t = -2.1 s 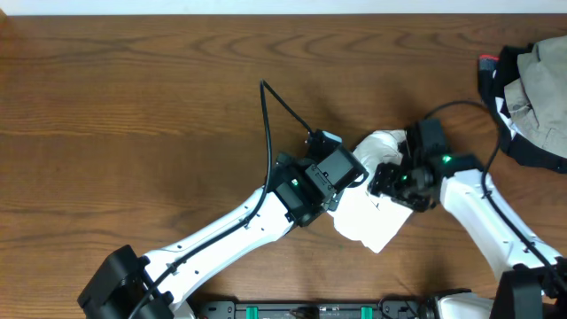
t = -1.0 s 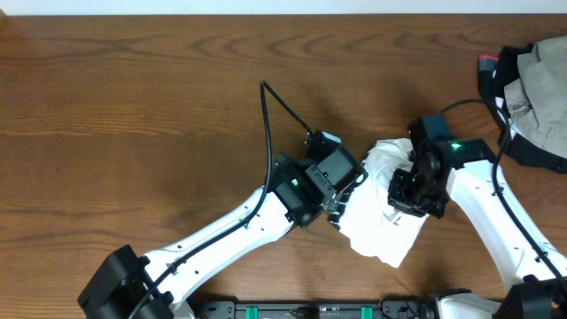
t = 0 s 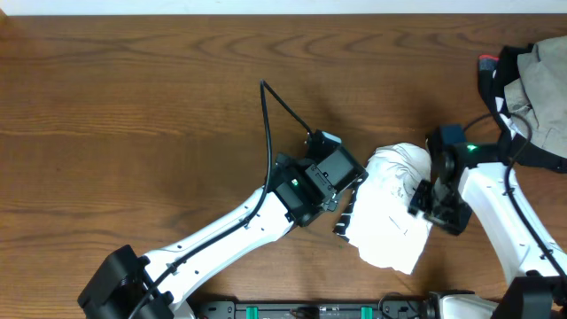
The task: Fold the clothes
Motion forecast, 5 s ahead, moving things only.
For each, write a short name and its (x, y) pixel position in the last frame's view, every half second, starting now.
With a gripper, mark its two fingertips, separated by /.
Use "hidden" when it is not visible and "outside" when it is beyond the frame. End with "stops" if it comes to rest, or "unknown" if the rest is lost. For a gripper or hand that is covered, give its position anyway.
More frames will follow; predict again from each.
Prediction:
white garment with black striped trim: (390, 208) (390, 208) (390, 208) (390, 208) (390, 208) (390, 208) (390, 208) (390, 208) (390, 208) (392, 213) (396, 220)
robot's right gripper: (414, 211)/(445, 226) (417, 181)/(448, 201) (401, 175)/(420, 195) (402, 170)/(415, 190) (403, 175)/(416, 195) (410, 184)/(422, 208) (408, 177)/(414, 199) (406, 178)/(410, 194) (407, 188)/(408, 188) (423, 197)/(424, 198) (437, 213)/(439, 215)

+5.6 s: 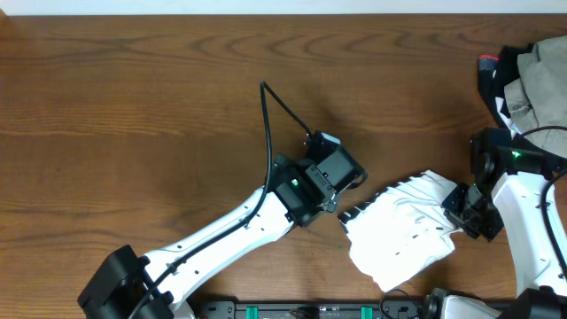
white garment with black striped trim: (401, 229) (402, 228) (404, 228) (405, 230) (406, 232) (407, 233) (407, 233) (407, 233) (405, 232) (371, 198) (338, 189)
robot's right gripper: (460, 227)/(466, 232) (451, 211)/(481, 235) (413, 200)/(414, 200) (407, 242)/(407, 242) (431, 253)/(431, 253) (439, 215)/(451, 222) (430, 235)/(431, 235) (422, 230)/(424, 232) (419, 225)/(422, 227) (376, 183)/(379, 185) (361, 184)/(364, 186)

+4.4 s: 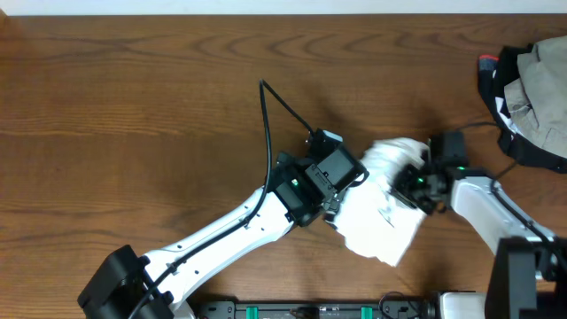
white garment with black striped trim: (379, 200) (338, 188) (341, 192) (341, 192) (342, 193) stops
robot's left gripper: (287, 163)/(328, 180) (288, 164)/(329, 181) (290, 164)/(331, 181) (281, 161)/(322, 176) (277, 160)/(318, 175) (277, 160)/(318, 175) (277, 160)/(318, 175) (277, 160)/(318, 175) (307, 175)/(336, 193) (334, 190)/(335, 190) (343, 195)/(344, 196)
robot's right gripper: (390, 192)/(392, 193) (347, 182)/(349, 183) (368, 168)/(392, 175) (342, 197)/(361, 204) (340, 196)/(353, 202) (343, 201)/(347, 203) (364, 210)/(364, 210) (378, 217)/(379, 217) (387, 182)/(427, 200) (405, 176)/(443, 198) (406, 175)/(444, 196)

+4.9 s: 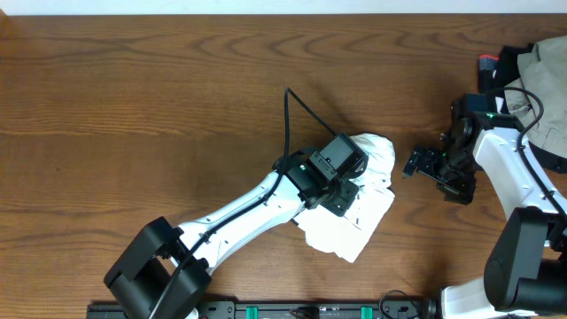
white garment with black striped trim: (346, 196) (346, 196) (346, 196) (288, 154) (231, 113) (164, 88) (139, 64) (132, 51) stops
robot's left gripper: (342, 194)/(343, 195) (348, 196)/(348, 196) (342, 198)/(343, 198) (324, 163)/(325, 163) (233, 114)/(234, 114) (151, 93)/(151, 92) (140, 59)/(140, 58) (137, 48)/(137, 47) (139, 40)/(139, 40) (142, 41)/(140, 21) (128, 19)/outside
robot's right gripper: (405, 176)/(444, 197) (406, 175)/(445, 196) (406, 177)/(445, 197) (406, 179)/(446, 200) (407, 180)/(446, 201) (407, 183)/(447, 203) (407, 184)/(447, 205) (407, 187)/(447, 208) (407, 186)/(447, 207) (407, 181)/(447, 202) (408, 165)/(446, 185)

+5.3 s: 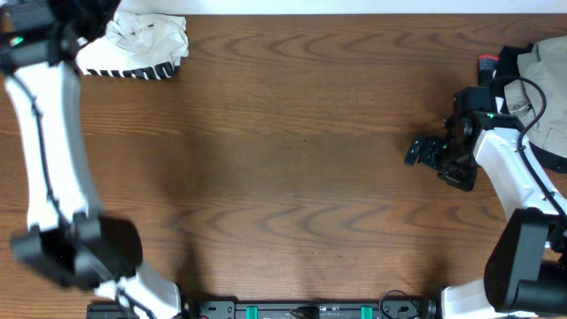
robot's left gripper: (108, 5)/outside (107, 102)/(138, 84) (126, 171)/(145, 167) (127, 213)/(167, 212) (121, 226)/(188, 234) stops
robot's right gripper: (408, 160)/(446, 180) (430, 144)/(473, 165) (436, 166)/(482, 187) (450, 195)/(500, 213) (456, 225)/(508, 239) (456, 224)/(508, 239) (456, 224)/(508, 239) (466, 219)/(518, 236) (462, 182)/(510, 195) (445, 165)/(487, 173) (438, 168)/(477, 178)

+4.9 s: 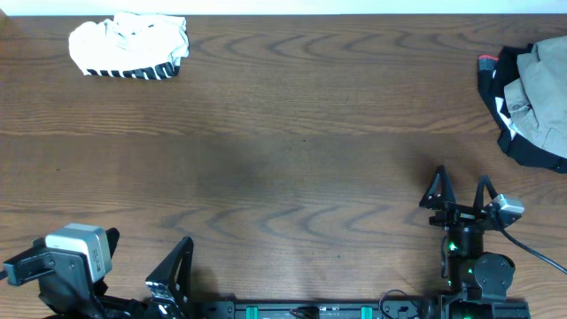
robot's left gripper: (121, 227)/(190, 236) (121, 227)/(190, 236) (121, 227)/(190, 236) (121, 227)/(190, 236) (121, 227)/(190, 236) (122, 228)/(190, 235) (134, 188)/(188, 190) (152, 190)/(181, 172) (160, 183)/(197, 174) (158, 181)/(200, 177) (157, 180)/(201, 178)

